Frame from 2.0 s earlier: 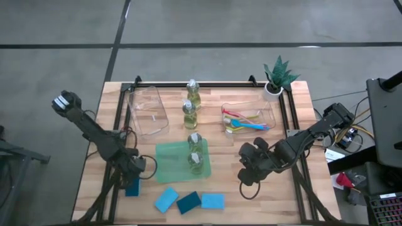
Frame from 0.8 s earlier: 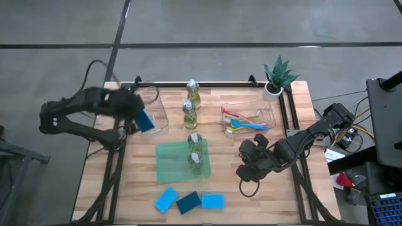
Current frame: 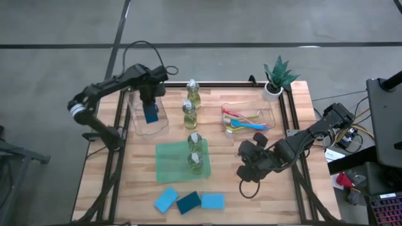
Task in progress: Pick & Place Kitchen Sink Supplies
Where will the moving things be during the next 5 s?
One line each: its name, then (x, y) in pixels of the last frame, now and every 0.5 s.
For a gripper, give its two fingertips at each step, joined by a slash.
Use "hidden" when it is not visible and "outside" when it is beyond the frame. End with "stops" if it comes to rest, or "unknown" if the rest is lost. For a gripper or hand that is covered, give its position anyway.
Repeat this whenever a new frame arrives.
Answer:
dark blue sponge: (150, 113) (152, 116) stops
robot's left gripper: (150, 104)/(150, 104) (151, 107)/(151, 107) (148, 113)/(148, 114) (149, 110)/(150, 110) (147, 107)/(149, 110) (147, 104)/(150, 108) (151, 102)/(154, 104) (156, 112)/(158, 114) (162, 127)/(163, 130) (161, 151)/(162, 155) (155, 178)/(157, 181)
robot's right gripper: (239, 154)/(239, 154) (239, 150)/(239, 150) (240, 147)/(240, 147) (240, 147)/(240, 147) (240, 146)/(240, 146) (239, 143)/(239, 143) (240, 145)/(240, 145) (255, 132)/(255, 132) (258, 141)/(258, 141) (258, 142)/(258, 142) (257, 138)/(257, 138)

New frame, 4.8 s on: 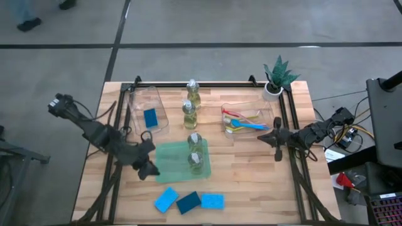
light blue sponge: (166, 200) (166, 200) (166, 200) (165, 200) (165, 201) (166, 202) (168, 181) (167, 124) (161, 112) (154, 111) (150, 112)
robot's left gripper: (156, 169)/(158, 172) (158, 190)/(160, 194) (159, 203)/(162, 207) (158, 199)/(164, 205) (158, 201)/(161, 205) (158, 209)/(158, 209) (164, 182)/(164, 182) (166, 124)/(166, 124) (149, 106)/(149, 106) (141, 106)/(141, 106) (146, 113)/(146, 113)

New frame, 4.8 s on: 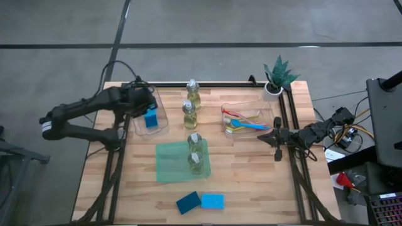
robot's left gripper: (144, 111)/(144, 111) (144, 114)/(144, 114) (145, 120)/(145, 120) (148, 120)/(148, 120) (148, 119)/(148, 119) (146, 120)/(148, 119) (151, 115)/(155, 114) (158, 118)/(162, 118) (164, 131)/(167, 133) (165, 157)/(166, 160) (175, 178)/(176, 186)

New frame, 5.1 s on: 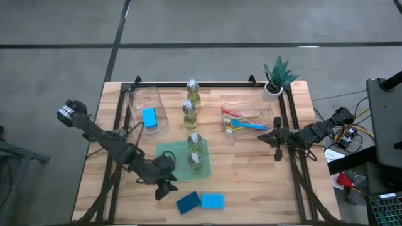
dark blue sponge: (188, 203) (188, 203) (188, 203) (188, 203) (188, 203) (188, 203) (188, 203) (188, 203) (188, 203) (185, 208) (172, 183)
robot's left gripper: (176, 181)/(176, 189) (179, 196)/(179, 205) (180, 197)/(182, 206) (182, 198)/(183, 208) (182, 206)/(181, 216) (183, 205)/(181, 216) (185, 204)/(180, 213) (183, 204)/(179, 211) (182, 209)/(181, 209) (181, 218)/(181, 218) (163, 194)/(163, 194)

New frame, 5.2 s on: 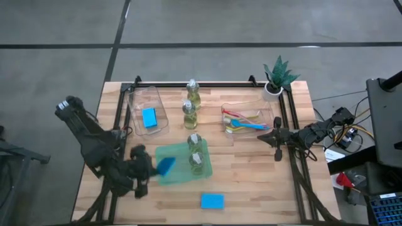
dark blue sponge: (165, 167) (150, 127) (140, 115) (139, 114) (140, 115) (141, 116) (143, 117) (145, 117) (146, 117) stops
robot's left gripper: (158, 173)/(158, 173) (146, 131)/(147, 131) (141, 118)/(141, 119) (142, 121)/(142, 121) (145, 120)/(145, 120) (146, 121)/(146, 121) (146, 121)/(146, 121) (148, 118)/(149, 118) (148, 116)/(148, 116) stops

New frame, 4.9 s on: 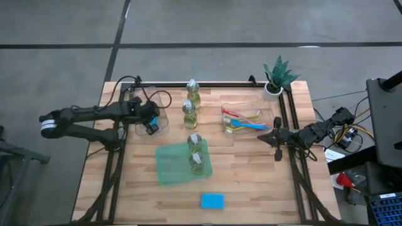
robot's left gripper: (151, 115)/(151, 115) (151, 116)/(152, 117) (148, 118)/(150, 121) (150, 117)/(153, 121) (157, 131)/(161, 134) (171, 151)/(173, 153) (188, 184)/(192, 185) (197, 201)/(204, 201) (200, 200)/(207, 201) (201, 201)/(207, 202) (204, 200)/(205, 200)

